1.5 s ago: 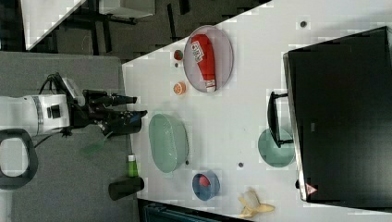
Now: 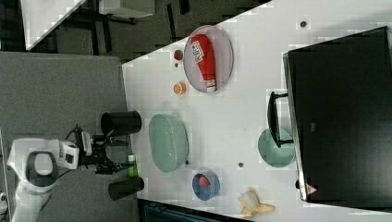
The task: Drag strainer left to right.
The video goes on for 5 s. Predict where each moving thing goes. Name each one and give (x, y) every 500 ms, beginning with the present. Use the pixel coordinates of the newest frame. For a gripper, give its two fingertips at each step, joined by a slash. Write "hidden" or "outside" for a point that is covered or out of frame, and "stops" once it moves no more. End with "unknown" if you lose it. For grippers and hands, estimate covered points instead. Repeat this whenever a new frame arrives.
green oval strainer: (168, 143) (168, 143) (169, 143) (171, 140) (172, 139) (173, 139) (180, 137) (191, 135) (205, 134) (215, 133) (220, 133)
black robot gripper: (129, 144)/(134, 164) (144, 135)/(147, 156) (158, 128)/(161, 149) (172, 128)/(175, 151) (176, 126)/(179, 150) (176, 123)/(180, 148) (185, 122)/(187, 148) (198, 120)/(199, 147) (214, 117)/(214, 145) (220, 116)/(221, 144) (211, 117)/(214, 145)

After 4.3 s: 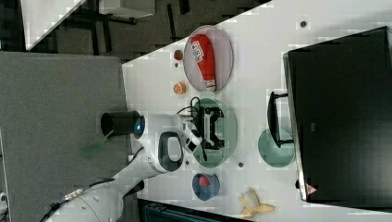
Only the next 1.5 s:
green oval strainer: (214, 133) (218, 133) (223, 133) (227, 133)
black robot gripper: (224, 115)/(224, 144) (214, 117)/(217, 145) (204, 118)/(209, 146) (196, 120)/(202, 147)

